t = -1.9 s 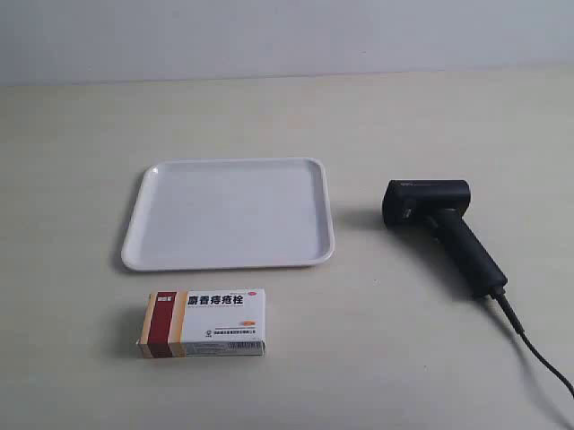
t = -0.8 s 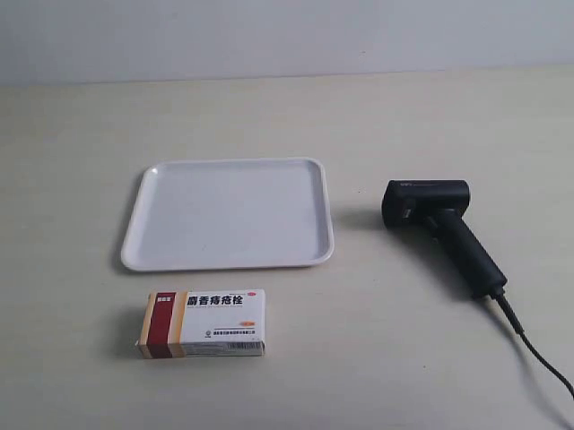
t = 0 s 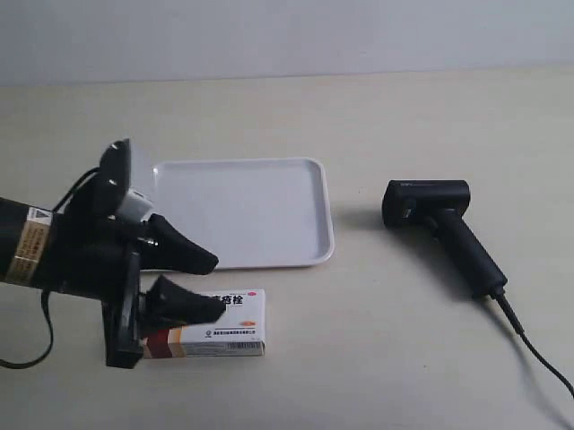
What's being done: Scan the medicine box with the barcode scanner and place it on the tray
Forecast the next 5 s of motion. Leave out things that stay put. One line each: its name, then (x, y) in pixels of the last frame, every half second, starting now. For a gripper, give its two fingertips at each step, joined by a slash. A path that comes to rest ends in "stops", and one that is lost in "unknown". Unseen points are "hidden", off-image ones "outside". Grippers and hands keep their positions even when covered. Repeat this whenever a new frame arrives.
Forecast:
white and red medicine box: (202, 323) (202, 323) (210, 302) (207, 211) (206, 192) (205, 194) (204, 195) (203, 201) (204, 207) (205, 207) (204, 202)
black barcode scanner: (444, 230) (444, 230) (444, 230) (444, 230) (439, 222) (435, 214) (433, 212) (443, 182) (439, 171) (426, 182) (417, 189)
robot's left gripper: (217, 268)/(226, 315) (217, 289)/(219, 381) (216, 296)/(217, 347) (217, 170)/(221, 216) (214, 178)/(218, 220) (214, 177)/(217, 219) (211, 174)/(215, 215) (209, 187)/(214, 227) (213, 187)/(216, 228) (216, 192)/(217, 233) (217, 185)/(220, 225)
robot's right gripper: outside outside outside outside (454, 221)/(508, 218) (425, 215)/(486, 208) (403, 203)/(461, 194) (407, 206)/(448, 191) (421, 179)/(461, 153) (406, 186)/(442, 157) (419, 164)/(457, 131)

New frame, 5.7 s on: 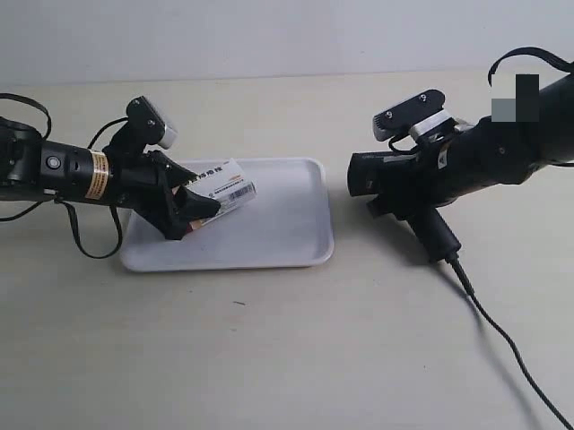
robot's left gripper: (200, 186)/(219, 212) (194, 187)/(222, 228) (194, 187)/(223, 235) (190, 161)/(218, 211) (184, 102)/(185, 104) (59, 151)/(60, 151) outside outside outside outside outside
robot's right gripper: (383, 203)/(421, 183) (381, 202)/(420, 185) (371, 208)/(427, 187) (385, 136)/(456, 113) outside (524, 66)/(524, 66) (523, 73)/(523, 73) stops

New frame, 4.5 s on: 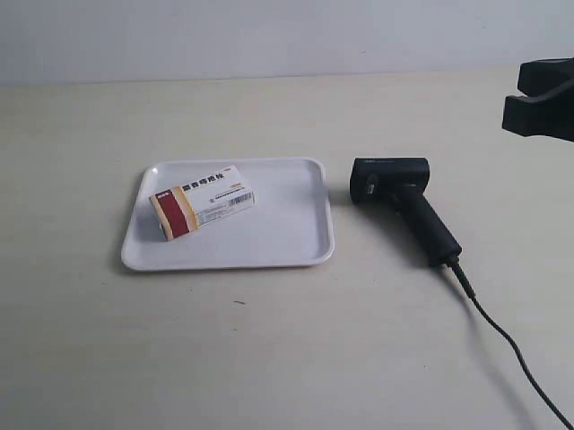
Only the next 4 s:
robot's right gripper: (523, 73)/(523, 73) (523, 73)/(523, 73) (523, 73)/(523, 73) (545, 165)/(546, 165) outside outside outside stops

